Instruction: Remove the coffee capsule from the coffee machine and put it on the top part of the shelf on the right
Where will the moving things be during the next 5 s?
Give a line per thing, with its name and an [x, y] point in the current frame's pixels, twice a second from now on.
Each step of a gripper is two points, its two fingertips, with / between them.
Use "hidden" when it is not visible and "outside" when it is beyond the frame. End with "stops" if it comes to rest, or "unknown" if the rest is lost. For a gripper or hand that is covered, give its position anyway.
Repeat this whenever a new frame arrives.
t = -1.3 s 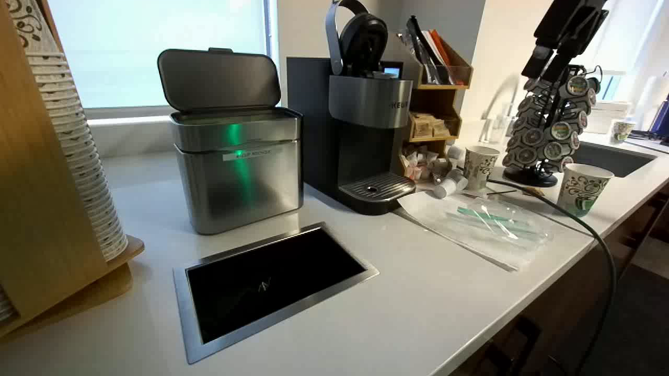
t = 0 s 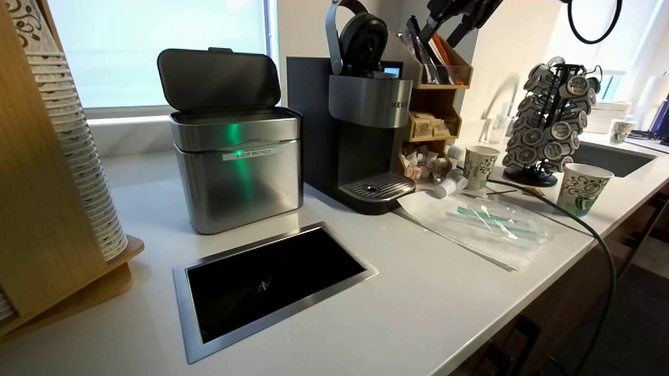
white coffee capsule: [384, 84] [384, 84] [384, 84] [384, 84] [384, 84] [384, 84] [384, 84] [384, 84] [383, 69] [421, 48] [484, 27]
gripper: [448, 45]/[423, 41] [421, 68]/[393, 65] [396, 57]/[367, 52] [401, 57]/[370, 52] [403, 69]/[373, 66] [399, 76]/[373, 73] [396, 78]/[372, 76] [389, 75]/[371, 74] [388, 65]/[371, 64] [404, 31]/[386, 28] [499, 20]/[477, 18]

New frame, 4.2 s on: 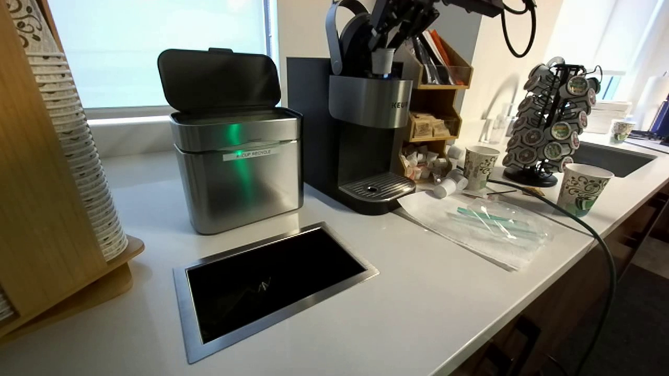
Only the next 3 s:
white coffee capsule: [383, 61] [446, 40] [496, 23] [469, 31] [454, 42] [447, 56] [451, 66]
gripper: [388, 51]/[371, 49] [440, 30]/[421, 27] [513, 11]/[492, 8] [468, 25]/[452, 16] [464, 41]/[449, 33] [456, 55]/[440, 49] [465, 37]/[435, 29]

